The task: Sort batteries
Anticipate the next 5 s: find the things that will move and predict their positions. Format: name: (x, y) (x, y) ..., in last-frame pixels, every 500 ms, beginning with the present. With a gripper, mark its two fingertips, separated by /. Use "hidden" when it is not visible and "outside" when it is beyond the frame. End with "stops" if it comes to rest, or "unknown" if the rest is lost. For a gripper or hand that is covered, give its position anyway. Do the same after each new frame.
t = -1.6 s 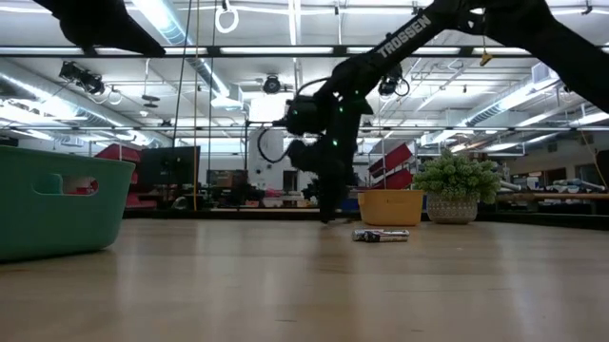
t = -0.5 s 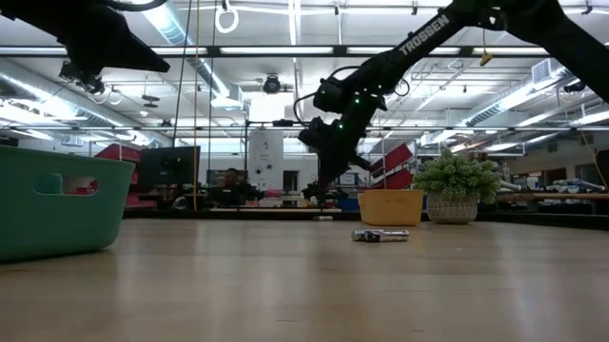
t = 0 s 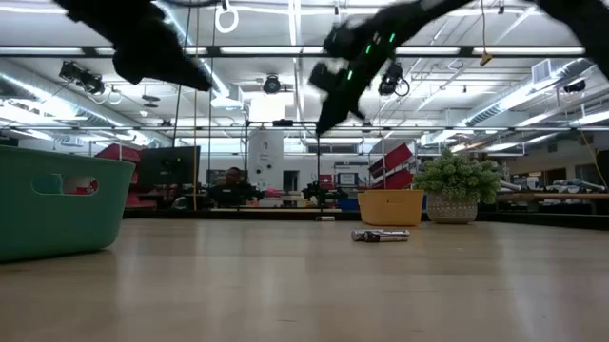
robot's left gripper: (204, 79)/(208, 86) (310, 93)/(313, 90) (330, 159)/(334, 157) (317, 185)/(321, 184) (329, 175)/(333, 173) (321, 203)/(325, 200) (322, 209)/(326, 205) (305, 216)/(310, 213) (316, 211)/(320, 207) (330, 189)/(334, 185) (345, 177)/(348, 173)
robot's right gripper: (316, 138)/(316, 138) (362, 53)/(362, 53) (380, 74)/(380, 74) (379, 78)/(379, 78) (377, 69)/(377, 69) (375, 64)/(375, 64) stops

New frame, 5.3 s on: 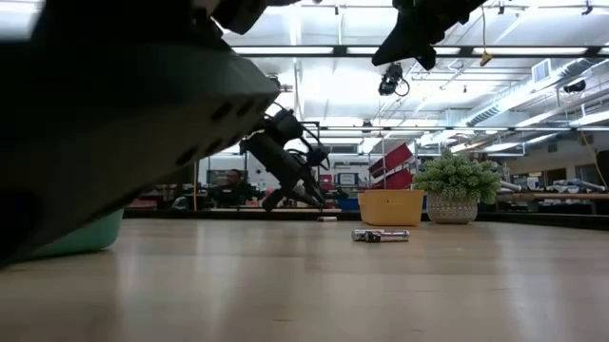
robot's left gripper: (322, 207)/(325, 204) (314, 211)/(317, 208) (318, 212)/(319, 211) (318, 212)/(318, 212) (333, 175)/(333, 175) (293, 41)/(293, 41) outside (216, 13)/(216, 13) (167, 14)/(167, 14) (132, 22)/(132, 22) (130, 28)/(130, 28)
robot's right gripper: (373, 61)/(373, 61) (372, 59)/(372, 59) (369, 54)/(369, 54) (368, 54)/(368, 54) (369, 55)/(369, 55) (348, 102)/(348, 102) (307, 163)/(307, 163) (313, 200)/(313, 200) (323, 203)/(323, 203) (320, 206)/(320, 206) (316, 214)/(316, 214)

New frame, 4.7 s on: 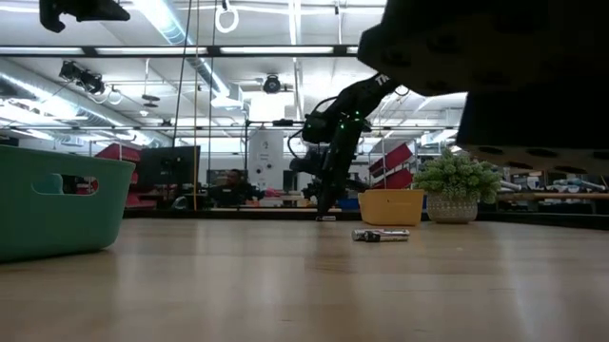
black and silver battery: (326, 219) (326, 219) (325, 219) (324, 219) (324, 220) (331, 221) (342, 222) (348, 222) (344, 222) (323, 212) (288, 194)
robot's left gripper: (130, 22)/(130, 22) (130, 30)/(130, 30) (130, 34)/(130, 34) (129, 39)/(129, 39) (129, 41)/(129, 41) (134, 47)/(134, 47) (134, 50)/(134, 50) (137, 47)/(137, 47) (153, 48)/(153, 48) (173, 73)/(173, 73) (176, 88)/(176, 88)
robot's right gripper: (318, 214)/(318, 214) (309, 208)/(309, 208) (323, 205)/(323, 205) (326, 208)/(326, 208) (319, 222)/(319, 222) (325, 194)/(325, 194) (344, 205)/(341, 205) (354, 226)/(349, 224) (349, 226)/(349, 226) (329, 217)/(329, 217) (294, 197)/(294, 197)

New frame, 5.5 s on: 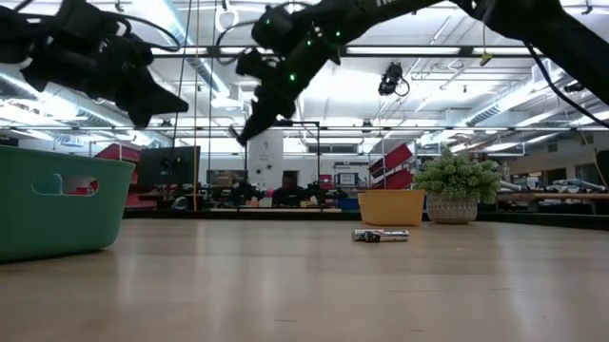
black and silver battery: (236, 135) (216, 105) (211, 100) (211, 98) (209, 87) (168, 85) (101, 93) (34, 102) hidden hidden hidden
robot's left gripper: (187, 107)/(187, 106) (206, 104)/(205, 96) (212, 94)/(211, 87) (215, 96)/(215, 92) (216, 83)/(216, 83) (205, 47)/(205, 46) (156, 34)/(155, 32) (36, 47)/(33, 44) (21, 128)/(11, 123) (20, 140)/(9, 135) (19, 143)/(8, 138)
robot's right gripper: (241, 139)/(241, 139) (220, 108)/(220, 108) (214, 103)/(214, 103) (213, 101)/(213, 101) (217, 104)/(218, 103) (282, 122)/(281, 124) (310, 113)/(308, 118) (375, 91)/(372, 98) (386, 83)/(382, 89) (385, 82)/(380, 87) (376, 84)/(371, 88)

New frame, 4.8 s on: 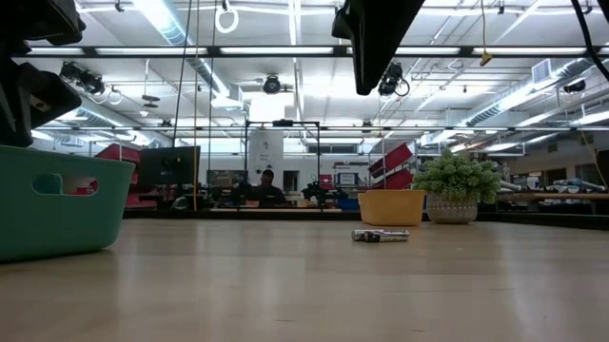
black and silver battery: (373, 235) (373, 235) (373, 235) (373, 235) (373, 235) (373, 235) (373, 235) (373, 235) (374, 235) (371, 235) (326, 233)
black and silver battery: (386, 237) (386, 237) (386, 237) (386, 237) (386, 237) (386, 237) (386, 237) (413, 239) (459, 242) (471, 242) (462, 243)
black and silver battery: (389, 235) (389, 235) (389, 235) (389, 235) (389, 235) (389, 235) (389, 235) (416, 236) (460, 239) (467, 240) (459, 240)
robot's left gripper: (20, 141)/(8, 136) (19, 145)/(8, 141) (22, 146)/(5, 139) (31, 141)/(0, 128) (131, 42)/(110, 32) (173, 37)/(165, 38) (202, 51)/(193, 51) (221, 60)/(215, 60) (222, 62)/(215, 61) (222, 62)/(215, 61) (216, 81)/(208, 79)
robot's right gripper: (377, 84)/(372, 88) (376, 84)/(371, 88) (371, 86)/(366, 90) (348, 83)/(344, 83) (357, 103)/(352, 103) (385, 190)/(383, 188) (363, 191)/(360, 190) (373, 219)/(370, 217) (381, 240)/(377, 237) (377, 241)/(377, 240) (331, 215)/(331, 215)

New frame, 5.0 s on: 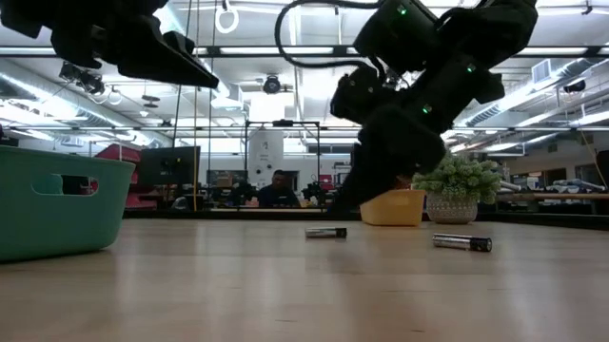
black and silver battery: (326, 233) (326, 233) (325, 233) (325, 233) (312, 221) (278, 164) (257, 116) (255, 105) (256, 104) (258, 143) (261, 192)
robot's left gripper: (216, 81)/(208, 79) (218, 81)/(210, 78) (220, 77)/(212, 74) (220, 74)/(213, 70) (220, 71)/(212, 66) (230, 96)/(223, 93) (239, 104)/(233, 103) (244, 103)/(240, 100) (245, 95)/(242, 93) (246, 97)/(245, 97) (245, 100)/(245, 100)
robot's right gripper: (331, 215)/(331, 215) (318, 201)/(318, 201) (332, 216)/(333, 213) (328, 259)/(329, 255) (310, 241)/(310, 240) (268, 163)/(268, 163) (249, 107)/(249, 108) (248, 101)/(248, 102) (247, 99)/(248, 99) (249, 100)/(249, 100) (250, 101)/(252, 103)

